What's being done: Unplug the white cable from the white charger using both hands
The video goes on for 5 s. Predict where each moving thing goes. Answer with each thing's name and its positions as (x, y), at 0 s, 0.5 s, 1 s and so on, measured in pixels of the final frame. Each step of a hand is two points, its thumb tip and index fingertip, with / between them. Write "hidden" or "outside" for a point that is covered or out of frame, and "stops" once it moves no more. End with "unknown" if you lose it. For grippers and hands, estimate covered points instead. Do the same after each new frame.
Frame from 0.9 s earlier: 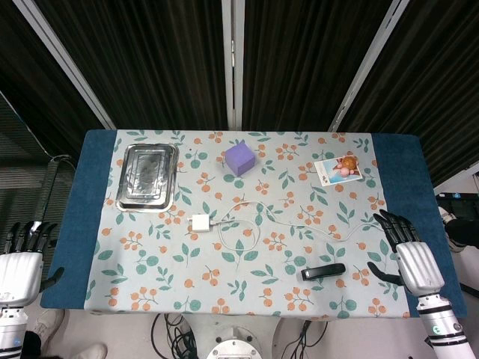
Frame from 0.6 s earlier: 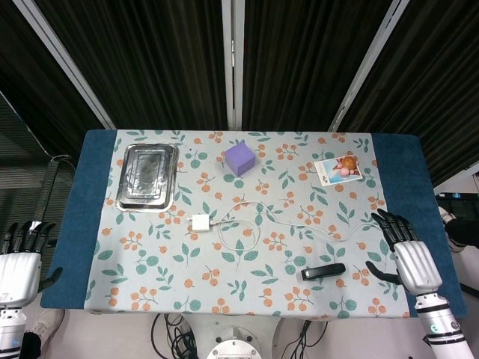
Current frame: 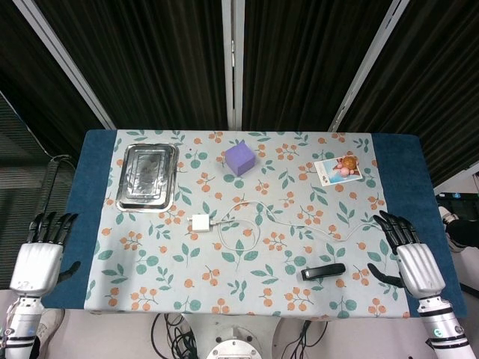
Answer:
white charger: (200, 223) (200, 223) (200, 223) (200, 223) (200, 222) (208, 220) (221, 223) (226, 225) stops
white cable: (274, 225) (274, 225) (274, 225) (274, 225) (274, 225) (276, 225) (282, 226) (284, 226) stops
left robot hand: (79, 263)/(77, 215) (156, 238)/(169, 196) (189, 233)/(199, 205) (194, 233)/(200, 209) (197, 233)/(202, 211) (205, 230)/(209, 209) (217, 234)/(222, 213) (223, 236)/(227, 214) (224, 236)/(229, 214) stops
right robot hand: (368, 264)/(373, 215) (367, 265)/(372, 216) (369, 265)/(374, 216) (370, 265)/(376, 217) (371, 266)/(377, 217) (360, 263)/(367, 213) (304, 250)/(300, 211) (265, 239)/(260, 215) (252, 232)/(249, 218) (247, 231)/(244, 221) (246, 231)/(244, 222)

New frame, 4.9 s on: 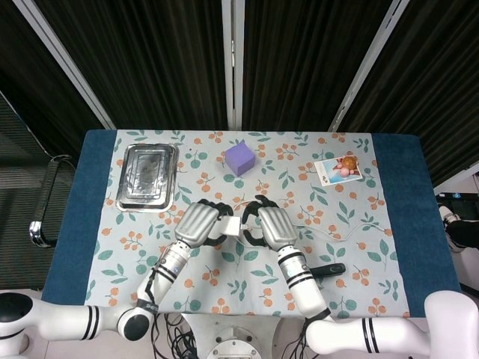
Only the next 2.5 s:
white charger: (231, 226) (227, 224) (201, 218) (193, 224) stops
left robot hand: (226, 236)/(232, 215) (222, 235)/(228, 213) (197, 229)/(201, 208) (190, 234)/(193, 214) (131, 229)/(129, 201) (85, 225)/(79, 191)
right robot hand: (245, 231)/(243, 222) (249, 231)/(247, 223) (275, 229)/(272, 221) (286, 233)/(289, 184) (319, 236)/(323, 189) (346, 239)/(350, 192)

